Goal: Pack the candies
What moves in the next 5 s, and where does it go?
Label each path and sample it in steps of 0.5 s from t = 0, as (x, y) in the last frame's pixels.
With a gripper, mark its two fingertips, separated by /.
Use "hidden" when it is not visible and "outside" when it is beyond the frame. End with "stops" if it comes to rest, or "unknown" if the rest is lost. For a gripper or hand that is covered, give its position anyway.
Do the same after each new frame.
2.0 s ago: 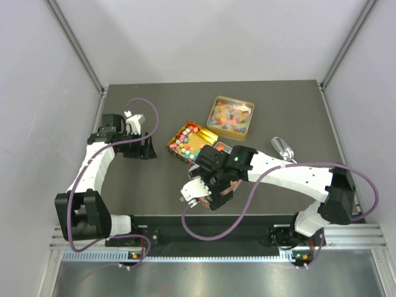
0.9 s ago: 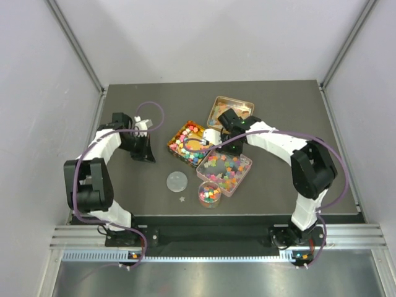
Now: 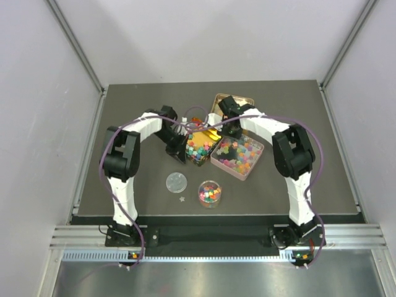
robot's left gripper: (185, 163)/(185, 163) (194, 159)/(194, 159) (162, 151)/(174, 158) (121, 160)/(141, 163) (110, 160)/(132, 159) (109, 159)/(131, 158) (111, 159)/(132, 158) (112, 159)/(134, 158) (112, 159)/(134, 157) (114, 155)/(135, 154) (127, 158)/(145, 157)
robot's right gripper: (235, 139)/(236, 136) (237, 131)/(238, 128) (233, 122)/(240, 100) (193, 160)/(185, 140) (187, 182)/(175, 164) (177, 184)/(165, 167) (182, 188)/(169, 172) (181, 187)/(169, 171) (184, 191)/(171, 177) (184, 177)/(173, 163) (216, 173)/(207, 154)

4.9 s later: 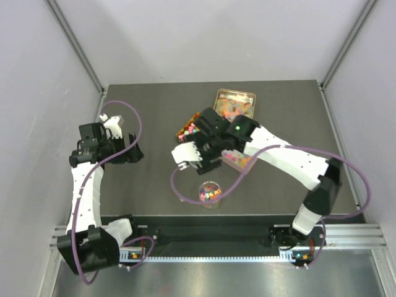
robot's right gripper: (207, 164)/(198, 145) (223, 186)/(215, 168) (217, 194)/(207, 177) (217, 197)/(206, 180) (218, 200)/(206, 181) (218, 199)/(206, 180) (215, 195)/(202, 175) (216, 199)/(204, 179) (218, 196)/(205, 176) (221, 195)/(207, 175) (208, 182)/(198, 160)

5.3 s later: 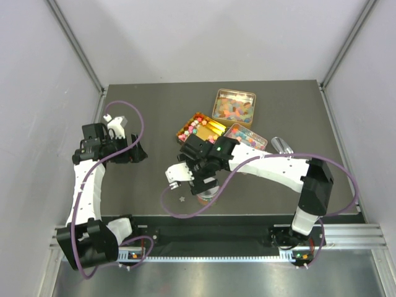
robot's left gripper: (130, 156)/(147, 155) (129, 156)/(146, 155) (129, 155)/(146, 155) (129, 156)/(146, 155) (123, 148)/(141, 153) (150, 155)/(160, 157) (169, 172)/(173, 191) (182, 191)/(180, 211) (189, 171)/(189, 190) (196, 180)/(200, 198) (202, 183)/(207, 201)
robot's right gripper: (206, 184)/(196, 162) (208, 192)/(197, 170) (206, 184)/(194, 162) (199, 183)/(188, 162) (208, 174)/(199, 151) (226, 179)/(219, 154) (220, 180)/(212, 156) (213, 177)/(207, 153) (212, 172)/(206, 147) (216, 168)/(211, 143) (222, 167)/(216, 141)

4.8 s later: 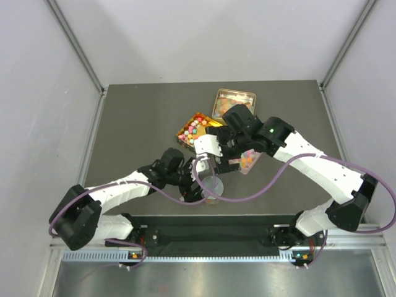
round silver lid: (212, 187) (215, 182) (218, 179) (218, 178) (219, 179) (221, 180) (225, 182) (226, 183) (226, 185) stops
clear jar of candies: (212, 191) (215, 186) (218, 183) (218, 183) (219, 183) (221, 184) (224, 186) (226, 187) (226, 188) stops
robot's left gripper: (198, 181)/(204, 199) (204, 180)/(212, 196) (207, 180)/(216, 197) (209, 181)/(218, 198) (210, 180)/(218, 197) (212, 180)/(220, 199) (216, 183)/(223, 202) (220, 182)/(228, 201) (221, 183)/(228, 201) stops
robot's right gripper: (221, 167)/(214, 141) (227, 165)/(222, 139) (228, 172)/(222, 148) (232, 179)/(223, 157) (232, 181)/(220, 162) (231, 178)/(217, 161) (235, 181)/(220, 165) (236, 183)/(222, 166) (237, 181)/(223, 164) (240, 184)/(222, 169) (239, 184)/(220, 170)

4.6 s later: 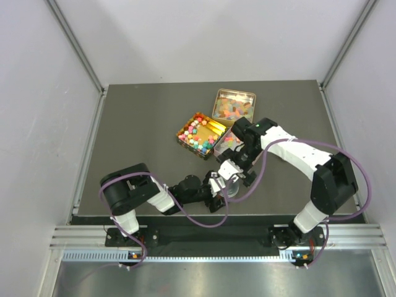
robot's right gripper: (240, 184)/(222, 169) (239, 184)/(221, 170) (242, 187)/(222, 175) (239, 188)/(223, 177) (237, 190)/(225, 177) (235, 191)/(227, 176) (232, 192)/(230, 176) (232, 195)/(230, 177) (229, 199)/(226, 177) (241, 199)/(234, 177) (255, 194)/(244, 174)

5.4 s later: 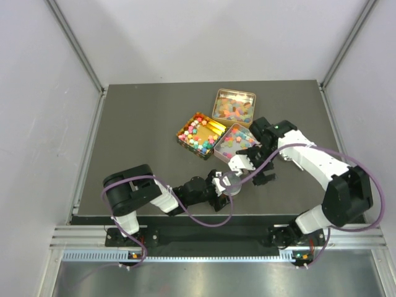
robot's right gripper: (263, 184)/(251, 165) (248, 178)/(233, 161) (244, 184)/(226, 169) (249, 192)/(232, 176) (261, 205)/(244, 187) (265, 199)/(251, 180) (248, 182)/(235, 165) (244, 191)/(229, 175) (251, 196)/(237, 178) (251, 208)/(236, 189) (248, 191)/(236, 171)

